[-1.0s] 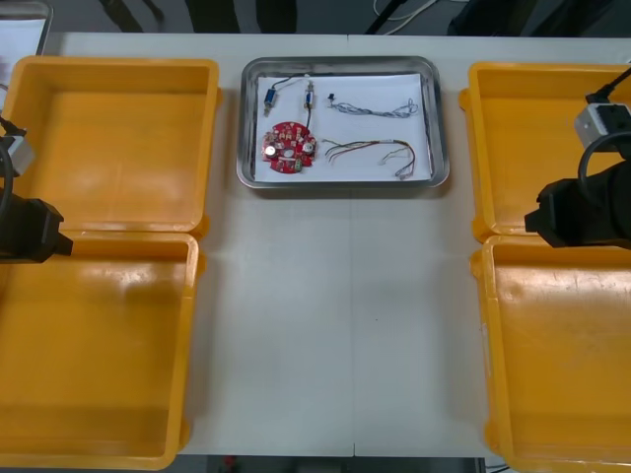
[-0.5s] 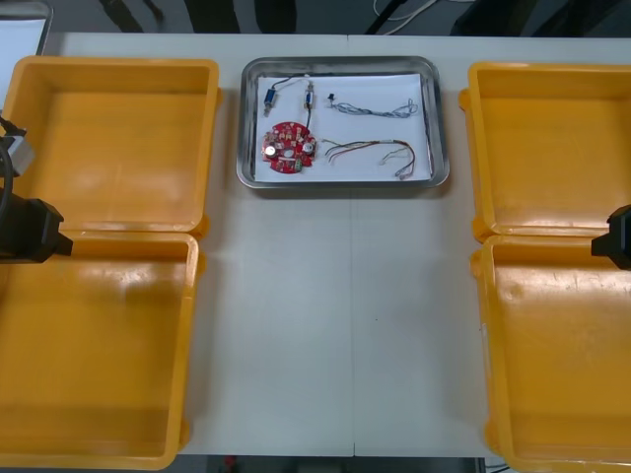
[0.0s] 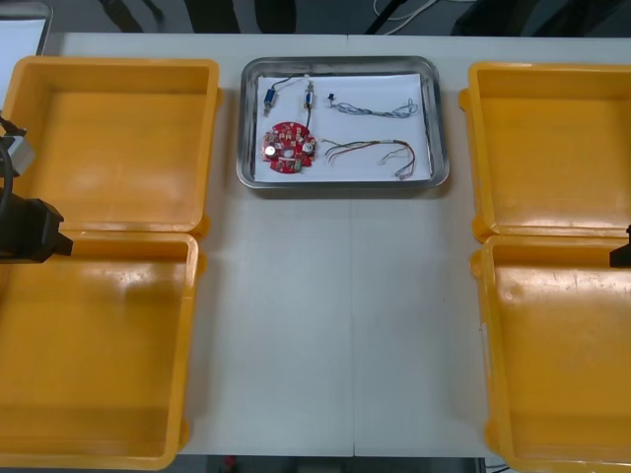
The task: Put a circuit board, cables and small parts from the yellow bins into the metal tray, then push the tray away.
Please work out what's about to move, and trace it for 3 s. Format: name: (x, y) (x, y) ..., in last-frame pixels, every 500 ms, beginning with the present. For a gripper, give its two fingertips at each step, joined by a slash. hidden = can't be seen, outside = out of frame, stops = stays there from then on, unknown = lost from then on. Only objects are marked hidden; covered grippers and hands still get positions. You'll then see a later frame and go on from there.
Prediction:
right gripper: (610, 253)/(610, 266) (626, 263)/(627, 276) outside outside outside outside outside

